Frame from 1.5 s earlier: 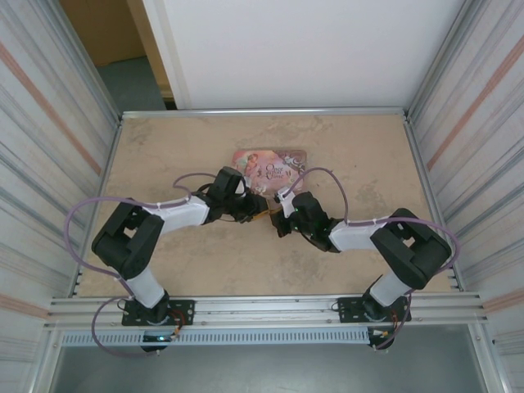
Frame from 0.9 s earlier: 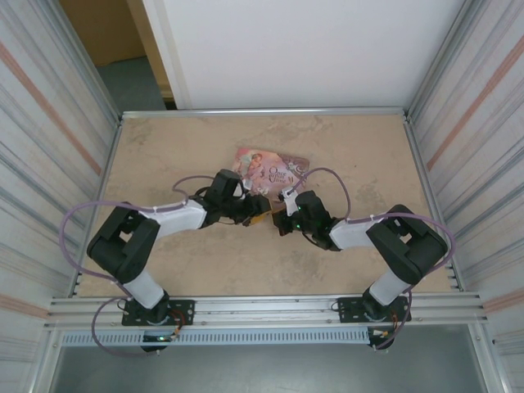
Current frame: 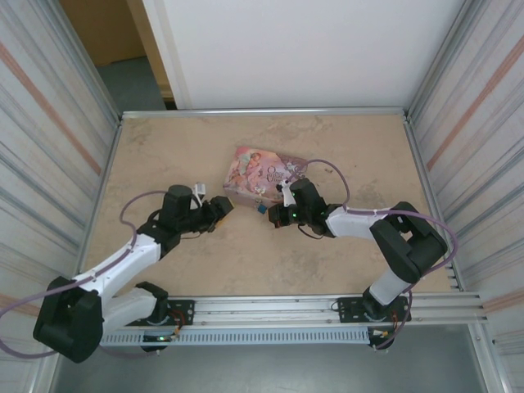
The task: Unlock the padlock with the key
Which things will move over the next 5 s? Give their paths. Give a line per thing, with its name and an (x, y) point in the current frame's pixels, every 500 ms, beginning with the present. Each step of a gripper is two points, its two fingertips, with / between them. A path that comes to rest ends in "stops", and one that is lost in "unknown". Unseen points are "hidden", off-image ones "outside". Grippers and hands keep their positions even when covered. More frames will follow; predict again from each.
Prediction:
pink tin box: (265, 178) (262, 179) (259, 181) (259, 181) (259, 181) (259, 181) (259, 181) (259, 181) (254, 185) (253, 190) (255, 189)
small blue padlock: (262, 208) (258, 210) (253, 212) (252, 213) (252, 214) (251, 214) (251, 214) stops
small silver key: (267, 213) (262, 215) (258, 217) (257, 218) (256, 218) stops
robot's left gripper: (227, 215)/(235, 207) (221, 225)/(227, 215) (226, 224)/(231, 214) (233, 222)/(237, 211) (240, 223)/(243, 213) (246, 220)/(249, 211) (253, 217)/(254, 212) (253, 214)/(254, 212) (248, 216)/(249, 215) stops
robot's right gripper: (268, 213)/(268, 213) (265, 213)/(265, 213) (258, 221)/(258, 221) (255, 222)/(255, 222) (255, 222)/(255, 222) (255, 222)/(255, 222) (255, 222)/(255, 222) (254, 219)/(257, 221) (258, 215)/(265, 217) (260, 208)/(273, 200) (264, 235)/(271, 215)

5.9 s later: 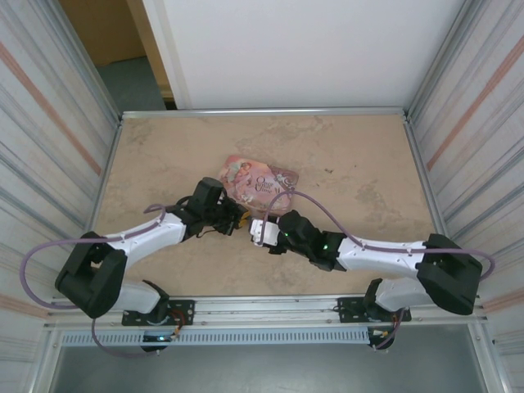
robot's right gripper: (259, 232)/(262, 221) (254, 230)/(257, 222) (254, 226)/(256, 221) (254, 223)/(254, 221) (254, 222)/(254, 222) (254, 219)/(254, 219) (255, 219)/(255, 219) (268, 214)/(275, 208) (261, 230)/(268, 220) (256, 229)/(262, 220) (256, 224)/(258, 221)

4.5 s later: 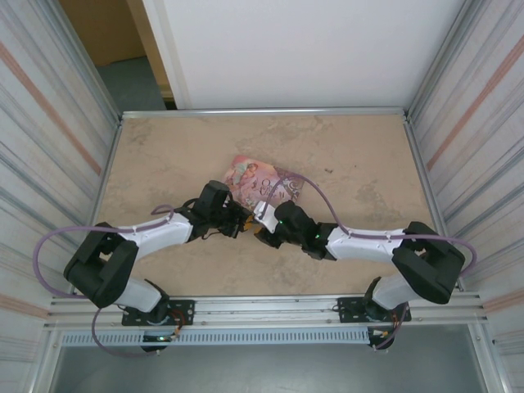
small blue padlock: (252, 221) hidden hidden (260, 217) (267, 215) (268, 220) (265, 221) (264, 219) (266, 214) (272, 207) (272, 207)
small silver key: (257, 224) hidden hidden (264, 220) (270, 221) (270, 226) (264, 228) (261, 226) (262, 219) (268, 212) (268, 212)
robot's left gripper: (253, 221)/(254, 219) (253, 222)/(254, 220) (253, 222)/(254, 220) (251, 228)/(257, 216) (237, 212)/(247, 200) (216, 191)/(231, 182) (200, 191)/(217, 180) (224, 190)/(238, 184) (226, 197)/(239, 192) (231, 202)/(245, 197) (226, 198)/(239, 194)
robot's right gripper: (256, 229)/(262, 220) (256, 224)/(258, 221) (256, 223)/(256, 223) (264, 220)/(264, 220) (277, 218)/(277, 218) (283, 222)/(283, 222) (280, 218)/(292, 220) (277, 212)/(292, 214) (278, 202)/(293, 203) (276, 188)/(291, 189) (287, 196)/(301, 196)

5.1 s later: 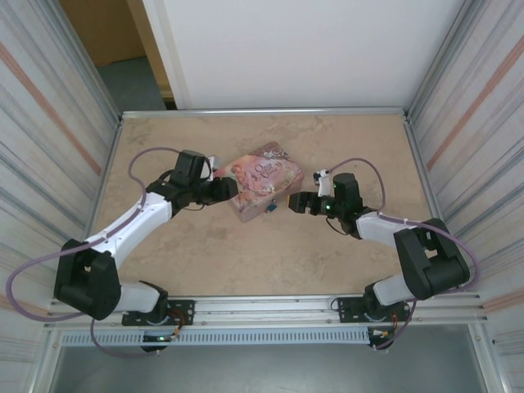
robot's left gripper: (228, 194)/(238, 191) (249, 187)/(252, 186) (252, 193)/(254, 192) (252, 195)/(254, 194) (252, 195)/(254, 194) (252, 195)/(253, 195) (252, 195)/(253, 195) (251, 196)/(253, 195) (254, 198)/(256, 198) (257, 201)/(259, 201) (257, 201)/(259, 201)
robot's right gripper: (287, 199)/(300, 198) (280, 204)/(291, 203) (272, 205)/(281, 203) (270, 203)/(277, 201) (268, 205)/(274, 203) (269, 205)/(273, 204) (270, 206)/(272, 205) (272, 206)/(272, 206) (275, 207)/(275, 207) (278, 204)/(278, 204) (279, 202)/(279, 202)

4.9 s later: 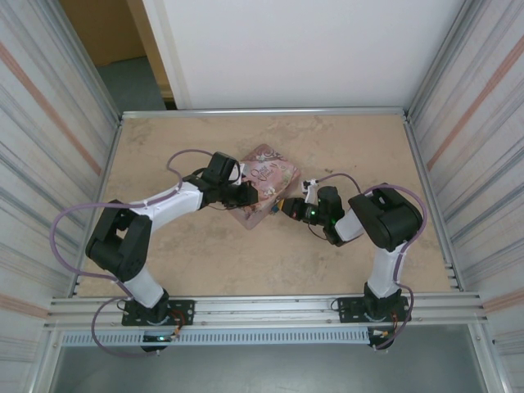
pink tin box: (259, 185) (256, 185) (254, 186) (249, 185) (244, 183) stops
small blue padlock: (275, 207) (277, 202) (280, 197) (284, 194) (291, 196) (297, 202) (305, 220) (313, 244) (313, 259) (305, 263) (302, 264)
small silver key: (272, 213) (275, 207) (277, 202) (281, 199) (287, 201) (294, 208) (303, 226) (313, 251) (313, 266) (306, 270) (304, 272)
robot's left gripper: (257, 201)/(259, 201) (256, 202)/(258, 201) (253, 202)/(254, 202) (241, 198)/(243, 198) (233, 195)/(239, 193) (213, 193)/(224, 191) (183, 206)/(199, 202) (169, 217)/(188, 211) (167, 220)/(187, 214) stops
robot's right gripper: (279, 203)/(279, 203) (279, 202)/(279, 202) (285, 192)/(285, 192) (289, 189)/(289, 189) (296, 191)/(296, 191) (301, 194)/(301, 194) (307, 209)/(307, 209) (314, 239)/(314, 239) (312, 254)/(312, 254) (302, 258)/(302, 258) (300, 259)/(300, 259)

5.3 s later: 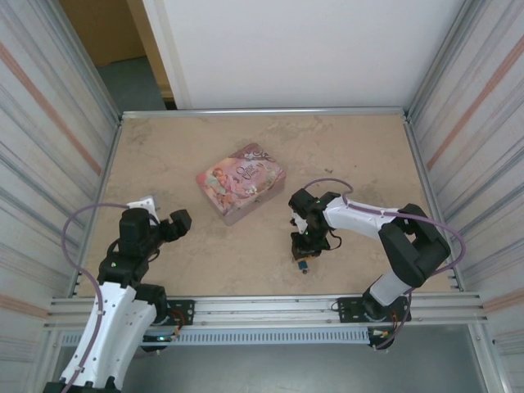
robot's left gripper: (164, 221)/(186, 214) (163, 222)/(187, 214) (153, 221)/(180, 212) (136, 220)/(166, 210) (126, 216)/(157, 205) (124, 206)/(156, 195) (130, 201)/(161, 193) (143, 195)/(173, 191) (152, 189)/(181, 187) (159, 189)/(187, 190) (158, 178)/(185, 179)
robot's right gripper: (298, 259)/(302, 258) (297, 248)/(310, 246) (308, 222)/(329, 221) (319, 212)/(346, 211) (336, 199)/(365, 199) (346, 192)/(376, 195) (350, 188)/(379, 191) (349, 184)/(377, 185) (345, 186)/(371, 186) (348, 180)/(374, 181) (347, 182)/(373, 183)

